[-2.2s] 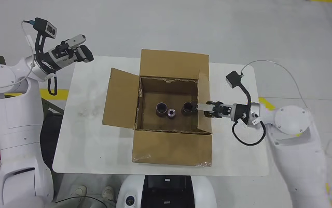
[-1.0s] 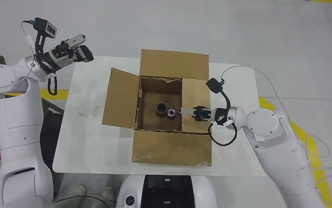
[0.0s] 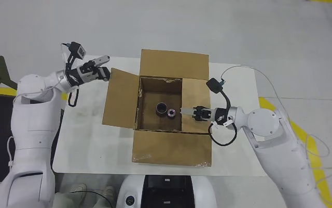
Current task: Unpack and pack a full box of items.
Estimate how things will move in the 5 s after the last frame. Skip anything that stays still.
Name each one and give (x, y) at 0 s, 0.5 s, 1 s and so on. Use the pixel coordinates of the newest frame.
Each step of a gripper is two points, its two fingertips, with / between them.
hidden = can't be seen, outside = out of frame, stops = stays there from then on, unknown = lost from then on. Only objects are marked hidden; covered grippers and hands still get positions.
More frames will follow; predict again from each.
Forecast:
brown cardboard box: (165, 107) (168, 107) (172, 108) (173, 108) (173, 108) (173, 108) (173, 108) (173, 108) (174, 97) stops
robot's left gripper: (113, 72)/(107, 57) (127, 72)/(117, 56) (148, 77)/(145, 62) (156, 85)/(162, 74) (157, 78)/(162, 67) (132, 51)/(127, 35) (122, 43)/(117, 25) (119, 39)/(113, 19) stops
robot's right gripper: (180, 110)/(195, 113) (182, 110)/(196, 112) (194, 111)/(203, 114) (212, 115)/(216, 118) (216, 122)/(218, 123) (214, 132)/(218, 135) (204, 143)/(209, 149) (201, 144)/(203, 150) (207, 135)/(207, 138) (203, 119)/(206, 125) (200, 114)/(203, 122)

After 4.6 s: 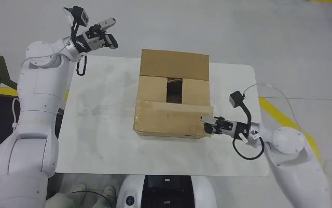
brown cardboard box: (173, 96) (173, 96) (173, 96) (173, 96) (173, 96) (174, 97) (174, 103) (173, 107) stops
robot's left gripper: (119, 39)/(113, 19) (119, 39)/(113, 19) (120, 40)/(115, 20) (134, 52)/(138, 38) (145, 59)/(153, 45) (151, 53)/(152, 33) (154, 67)/(150, 43) (153, 83)/(154, 61) (151, 83)/(152, 62) (148, 80)/(147, 57) (129, 56)/(116, 30)
robot's right gripper: (201, 117)/(205, 125) (200, 114)/(203, 122) (200, 114)/(203, 122) (200, 114)/(203, 122) (200, 114)/(203, 122) (200, 114)/(203, 122) (200, 114)/(203, 122) (200, 114)/(203, 122) (204, 98)/(206, 107) (204, 88)/(207, 104) (202, 89)/(205, 105)

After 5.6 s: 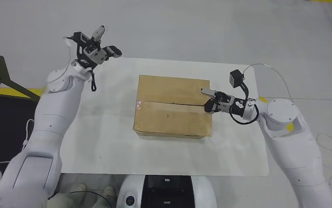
robot's left gripper: (121, 47)/(101, 26) (120, 50)/(101, 32) (120, 50)/(101, 32) (117, 71)/(95, 58) (114, 91)/(91, 83) (112, 89)/(87, 81) (112, 110)/(88, 105) (120, 114)/(104, 104) (120, 111)/(106, 100) (117, 107)/(105, 97) (114, 105)/(105, 98)

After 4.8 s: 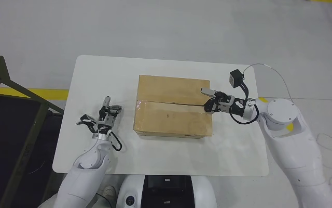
clear tape strip: (97, 111) (97, 111) (97, 111) (96, 110) (93, 106) (93, 93) (103, 81) (120, 79) (138, 81) (156, 83) (156, 83)
robot's left gripper: (117, 105)/(107, 96) (108, 104)/(101, 99) (104, 105)/(97, 100) (99, 104)/(95, 102) (94, 101)/(93, 101) (96, 88)/(96, 88) (111, 78)/(110, 78) (146, 83)/(146, 82) (147, 83)/(147, 83) (170, 85)/(170, 85) (170, 84)/(170, 84)
robot's right gripper: (202, 89)/(205, 105) (202, 89)/(205, 105) (202, 89)/(205, 105) (202, 89)/(205, 105) (202, 89)/(205, 105) (202, 89)/(205, 105) (202, 89)/(205, 105) (202, 89)/(205, 105) (204, 88)/(206, 105) (221, 85)/(217, 102) (223, 86)/(218, 104)

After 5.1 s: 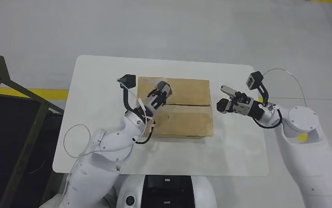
clear tape strip: (156, 83) (160, 91) (164, 96) (167, 102) stops
robot's left gripper: (170, 85)/(170, 85) (182, 90)/(183, 90) (187, 96)/(198, 97) (191, 95)/(201, 96) (187, 89)/(205, 91) (154, 84)/(177, 83) (120, 81)/(136, 74) (91, 72)/(96, 59) (80, 67)/(83, 52) stops
robot's right gripper: (222, 86)/(217, 104) (222, 88)/(217, 105) (224, 89)/(218, 106) (226, 88)/(220, 106) (225, 88)/(219, 106) (220, 87)/(216, 105) (215, 87)/(213, 106) (209, 86)/(210, 104) (205, 84)/(209, 102) (191, 85)/(203, 104) (189, 82)/(204, 102)

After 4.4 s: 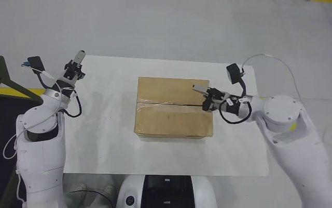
clear tape strip: (167, 103) (167, 103) (167, 103) (167, 103) (169, 101) (171, 99) (172, 99) (173, 102) (174, 104) stops
robot's right gripper: (193, 85)/(204, 103) (188, 83)/(202, 103) (192, 79)/(207, 99) (198, 88)/(205, 95) (200, 87)/(200, 87) (200, 81)/(200, 82) (204, 87)/(204, 87) (207, 92)/(208, 97) (212, 90)/(214, 98) (218, 89)/(220, 101) (213, 97)/(218, 109)

